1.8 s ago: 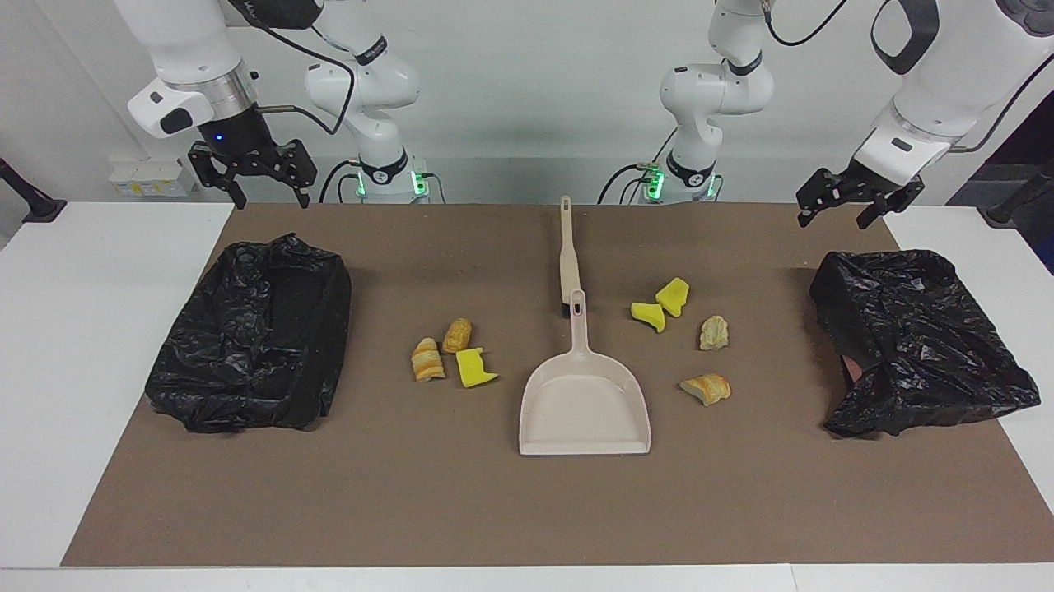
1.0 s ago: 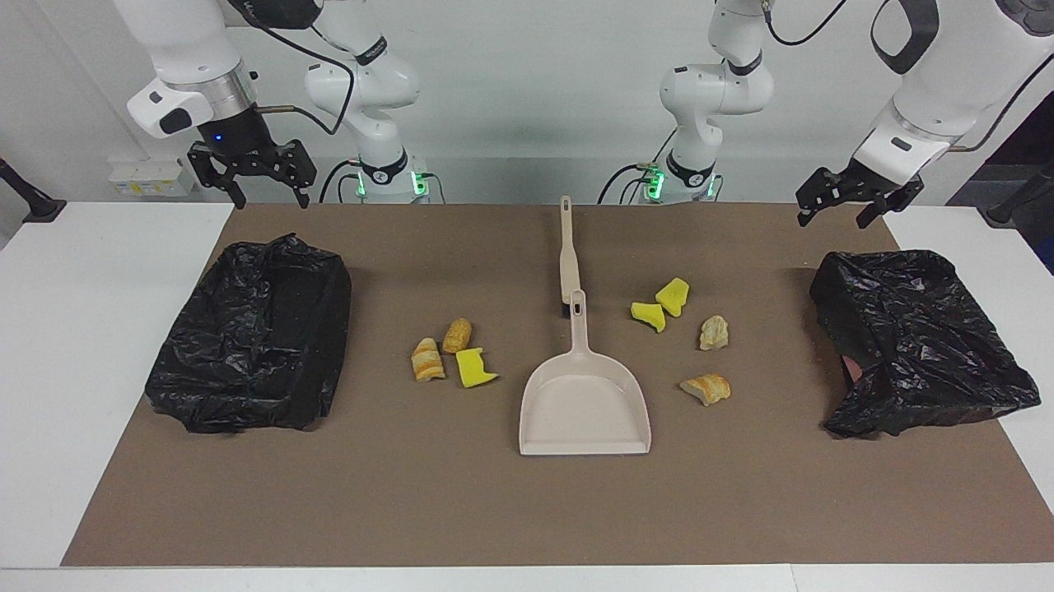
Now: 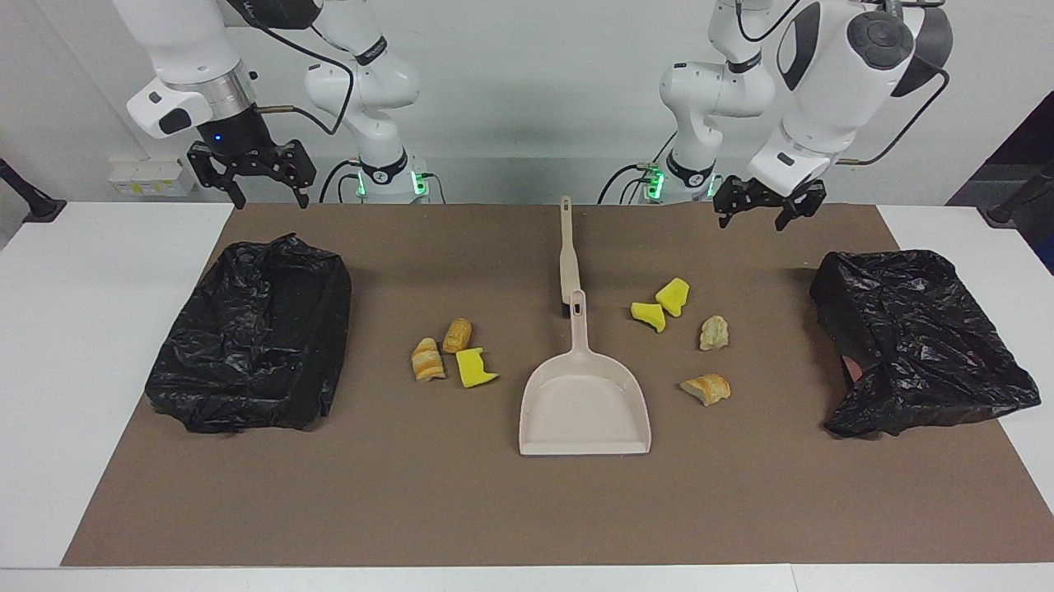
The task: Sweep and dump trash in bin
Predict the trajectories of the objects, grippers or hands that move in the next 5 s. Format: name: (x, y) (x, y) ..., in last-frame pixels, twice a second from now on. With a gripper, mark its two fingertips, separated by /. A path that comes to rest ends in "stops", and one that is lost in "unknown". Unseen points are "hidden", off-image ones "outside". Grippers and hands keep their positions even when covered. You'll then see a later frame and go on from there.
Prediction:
beige hand brush: (568, 261) (568, 261) (568, 261) (568, 261) (568, 261) (568, 261) (568, 261) (565, 261) (567, 261) (593, 261) (666, 279)
robot's left gripper: (726, 225)/(778, 227) (648, 202)/(698, 203) (591, 167)/(639, 171) (579, 187)/(624, 191) (556, 221)/(597, 224) (546, 234)/(585, 237) (554, 236)/(572, 237) (556, 234)/(568, 235) (565, 235)/(576, 235) (599, 226)/(611, 226) (654, 238)/(666, 237)
robot's right gripper: (244, 205)/(302, 204) (244, 205)/(302, 205) (243, 205)/(302, 205) (243, 205)/(302, 205) (243, 205)/(301, 205) (244, 205)/(302, 205) (244, 205)/(302, 205) (244, 205)/(302, 204) (251, 203)/(309, 202) (260, 206)/(317, 204) (338, 227)/(393, 226)

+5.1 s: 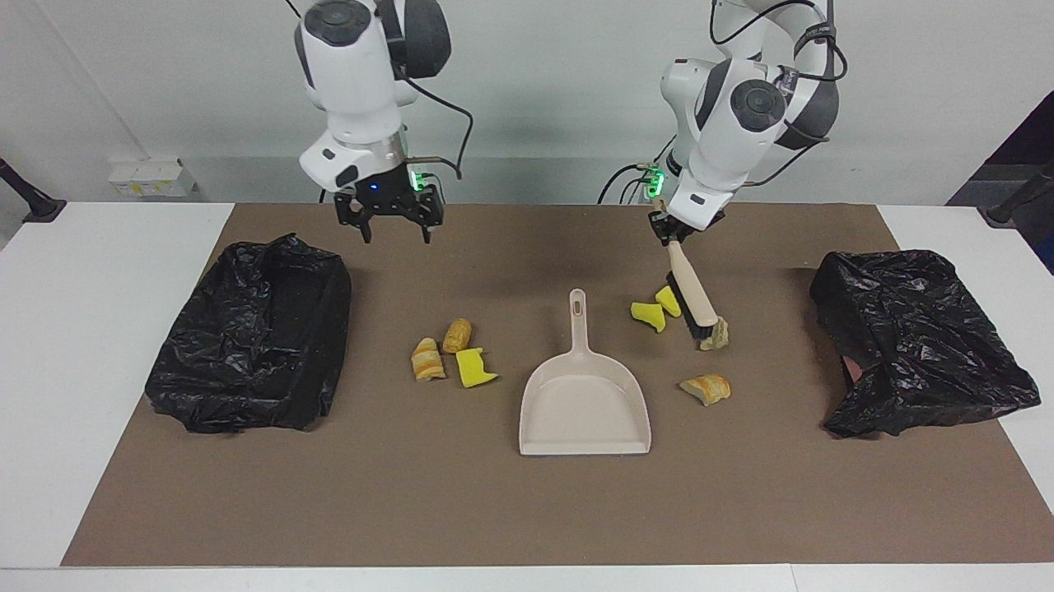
beige dustpan: (583, 396) (583, 396) (583, 396) (583, 396) (583, 396) (581, 393) (552, 354) (573, 316) stops
beige hand brush: (688, 288) (718, 288) (778, 319) (772, 336) (728, 356) (701, 338) (680, 323) (745, 305) (706, 299) (659, 294) (620, 289)
yellow sponge piece: (649, 314) (649, 314) (649, 314) (649, 314) (649, 314) (649, 314) (649, 314) (649, 314) (635, 319) (613, 331) (580, 342)
yellow sponge piece: (672, 296) (672, 296) (672, 296) (672, 296) (672, 296) (672, 296) (670, 291) (670, 291) (659, 289) (646, 285) (628, 282)
pale bread lump: (713, 334) (713, 334) (713, 334) (713, 333) (712, 331) (704, 321) (702, 316) (702, 319) (675, 320) (639, 323) (601, 328)
croissant piece: (706, 388) (706, 388) (706, 388) (704, 388) (693, 384) (665, 364) (643, 348) (644, 347) (644, 347) (638, 350) (622, 355)
robot's left gripper: (665, 244)/(677, 242) (730, 266)/(741, 264) (761, 287)/(773, 286) (751, 323)/(763, 324) (717, 309)/(729, 314) (694, 287)/(705, 293) (711, 278)/(724, 281) (736, 271)/(748, 271) (697, 267)/(708, 265) (636, 263)/(647, 263) (597, 250)/(608, 251)
robot's right gripper: (370, 239)/(424, 240) (496, 294)/(546, 295) (556, 323)/(602, 323) (559, 324)/(600, 324) (568, 327)/(583, 327) (522, 294)/(537, 290) (492, 273)/(500, 262) (506, 296)/(509, 284) stops

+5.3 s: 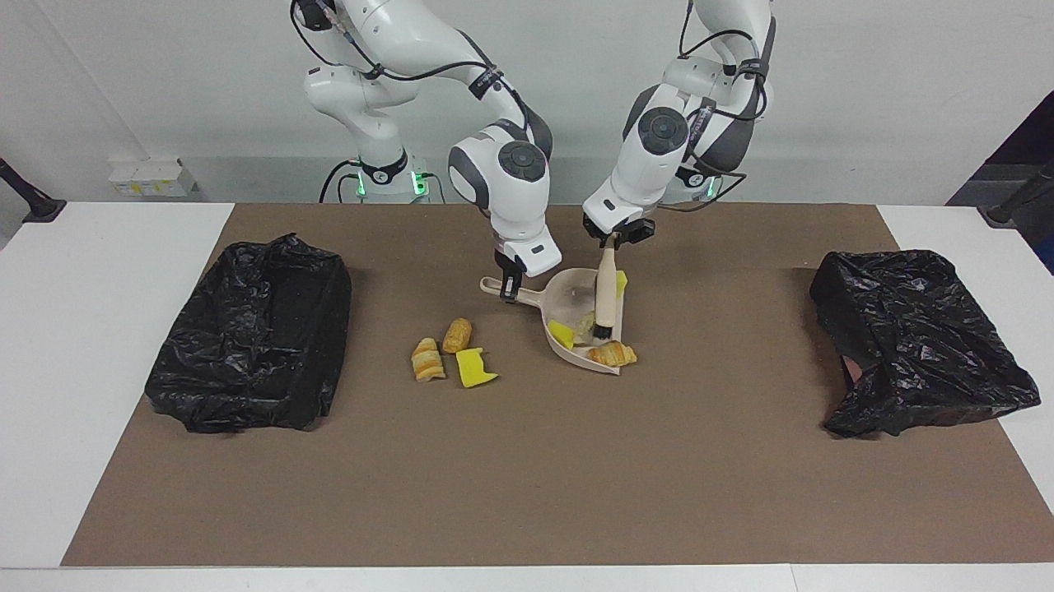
beige dustpan: (576, 316) (576, 316) (531, 314) (445, 304) (326, 288) (232, 272) (219, 263) (216, 264) (217, 262) (239, 239) (301, 228)
beige hand brush: (606, 285) (665, 291) (677, 319) (667, 313) (630, 286) (599, 264) stops
yellow sponge piece: (562, 334) (562, 334) (503, 332) (409, 319) (290, 302) (210, 291) (244, 298) (244, 305) (257, 311) (252, 344) (242, 380)
yellow sponge piece: (613, 283) (585, 299) (541, 296) (458, 285) (341, 272) (254, 259) (258, 256) (265, 266) stops
pale bread lump: (593, 331) (591, 335) (541, 337) (448, 327) (327, 312) (250, 297) (292, 289) (281, 294) stops
croissant piece: (611, 354) (611, 354) (557, 363) (460, 357) (340, 342) (258, 328) (287, 320) (283, 326) stops
robot's left gripper: (609, 243)/(622, 245) (655, 253)/(667, 254) (666, 287)/(678, 288) (631, 267)/(643, 267) (590, 239)/(601, 238) (588, 246)/(610, 245) (639, 261)/(680, 260) (729, 281)/(775, 279) (791, 259)/(841, 263) (811, 229)/(866, 232) (811, 225)/(867, 227)
robot's right gripper: (511, 303)/(514, 291) (511, 303)/(514, 291) (458, 288)/(465, 276) (293, 256)/(306, 244) (167, 234)/(179, 222) (135, 233)/(144, 220) (133, 240)/(136, 224) (123, 223)/(133, 209) (140, 211)/(147, 197) (162, 148)/(175, 136) (286, 172)/(302, 166)

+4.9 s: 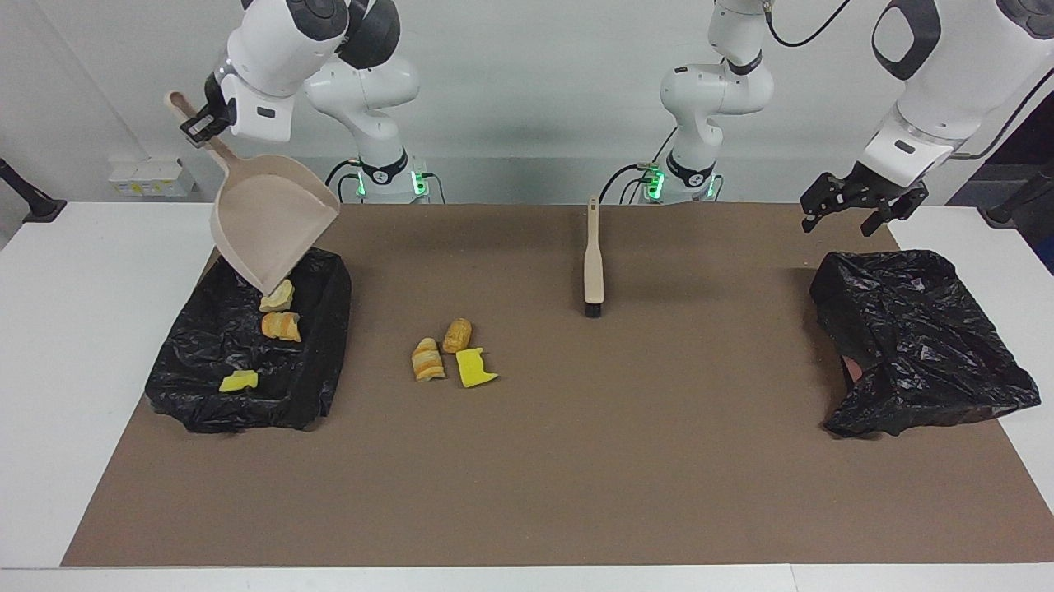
beige dustpan: (265, 211) (437, 297) (491, 340) (556, 389) (607, 420) stops
beige hand brush: (593, 261) (593, 261) (593, 261) (593, 261) (593, 261) (593, 261) (593, 261) (593, 261) (593, 261) (591, 261) (567, 259)
robot's left gripper: (810, 227)/(866, 229) (812, 224)/(868, 226) (812, 224)/(869, 226) (812, 224)/(869, 226) (811, 224)/(868, 227) (811, 224)/(868, 227) (751, 260)/(807, 262) (647, 314)/(698, 314) (589, 339)/(635, 338) (574, 341)/(619, 340) (583, 344)/(608, 344)
robot's right gripper: (260, 161)/(275, 154) (400, 217)/(417, 214) (527, 301)/(544, 300) (592, 338)/(608, 337) (587, 341)/(616, 339) (577, 266)/(622, 260) (574, 233)/(614, 228) (572, 234)/(610, 228) (572, 237)/(602, 232) (579, 237)/(589, 235) (535, 231)/(546, 230)

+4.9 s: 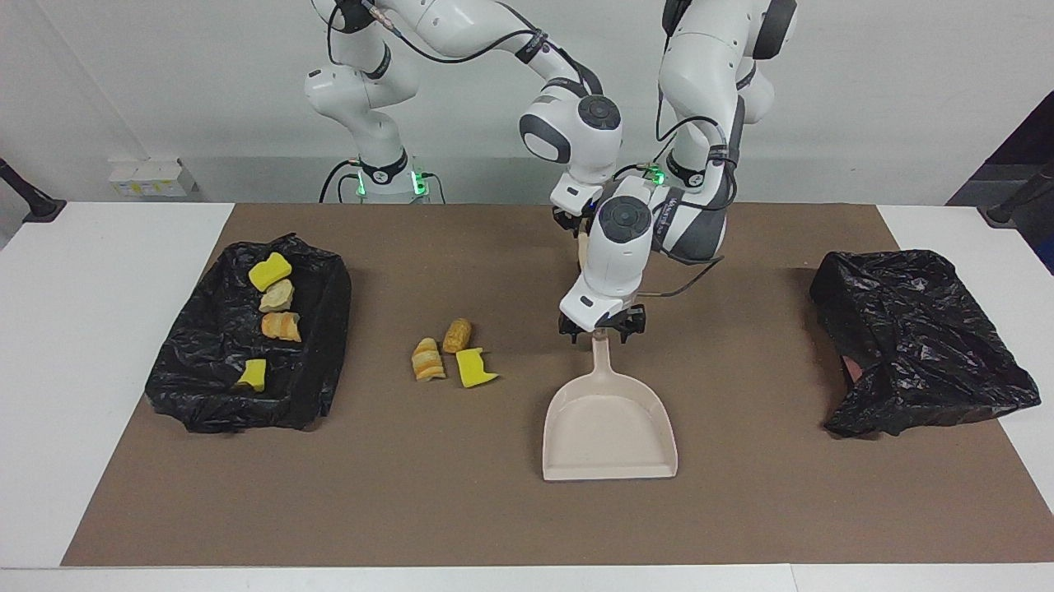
beige dustpan: (608, 421) (613, 426) (616, 428) (606, 423) (573, 354) (563, 338) (560, 331) (568, 335) (625, 334) (705, 316) (757, 301)
beige hand brush: (586, 260) (495, 257) (397, 321) (389, 332) (429, 329) (446, 328) (503, 313) (493, 274) (522, 249) (556, 253) (568, 263)
striped croissant piece: (428, 360) (428, 360) (428, 360) (428, 360) (452, 356) (467, 354) (538, 344) (557, 344) (614, 341) (692, 324) (742, 308)
small brown bread roll: (456, 335) (456, 335) (456, 335) (456, 335) (472, 330) (482, 326) (539, 311) (563, 310) (618, 305) (697, 286) (747, 272)
yellow sponge piece: (474, 368) (474, 368) (474, 368) (474, 368) (484, 368) (497, 365) (568, 350) (585, 347) (646, 347) (726, 332) (778, 320)
robot's left gripper: (579, 343)/(612, 343) (605, 347)/(621, 348) (646, 345)/(661, 352) (667, 333)/(678, 345) (638, 306)/(645, 318) (625, 296)/(630, 308) (622, 298)/(627, 309) (635, 311)/(640, 322) (699, 313)/(705, 326) (789, 294)/(796, 309) (885, 276)/(893, 290)
robot's right gripper: (553, 234)/(564, 233) (471, 221)/(483, 220) (385, 284)/(398, 284) (393, 296)/(405, 295) (425, 292)/(437, 292) (464, 292)/(475, 291) (514, 279)/(526, 277) (477, 237)/(489, 236) (497, 202)/(510, 202) (563, 225)/(574, 225) (561, 234)/(571, 234)

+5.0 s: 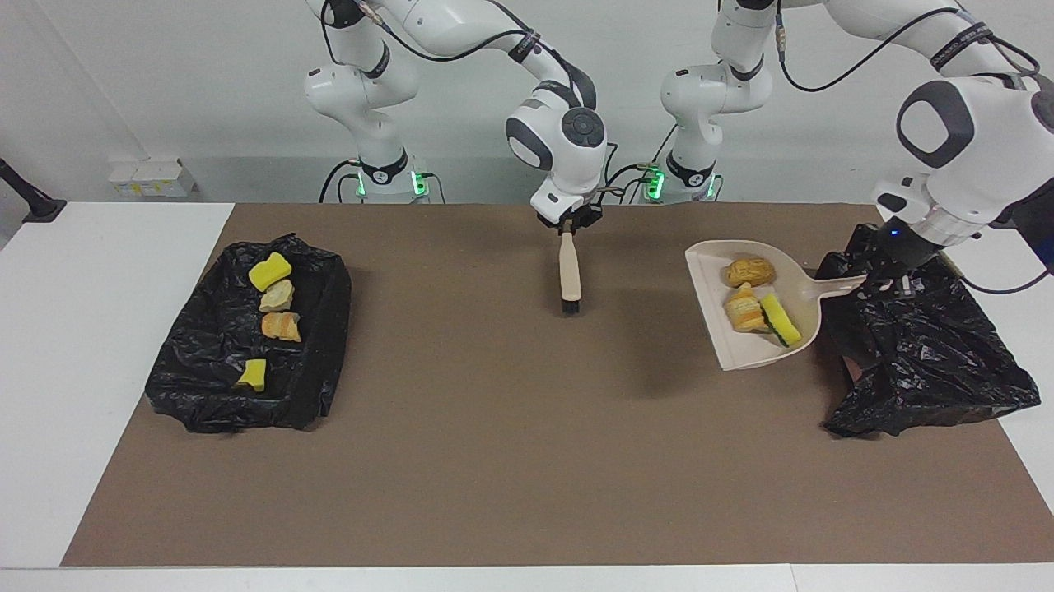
beige dustpan: (759, 301) (895, 259) (961, 271) (973, 275) (988, 269) (999, 250) (942, 270) (862, 309) (764, 352) (661, 395) (629, 418)
striped croissant piece: (744, 307) (882, 265) (936, 281) (918, 300) (885, 316) (881, 321) (881, 321) hidden (881, 321) stops
small brown bread roll: (749, 271) (880, 232) (936, 245) (914, 261) (876, 273) (876, 273) (876, 273) hidden (876, 273) stops
yellow sponge piece: (781, 319) (919, 275) (979, 286) (956, 308) (913, 335) (894, 349) (894, 349) hidden (894, 349) stops
robot's left gripper: (892, 274)/(899, 288) (988, 236)/(998, 249) outside outside outside outside (969, 226)/(986, 236) (846, 251)/(864, 258) (739, 277)/(757, 282) (655, 315)/(671, 318) (600, 331)/(616, 333)
robot's right gripper: (561, 235)/(571, 234) (557, 241)/(567, 240) (559, 242)/(570, 241) (536, 258)/(575, 256) (456, 296)/(502, 299) (338, 279)/(391, 283) (250, 208)/(309, 208) (227, 204)/(287, 204) stops

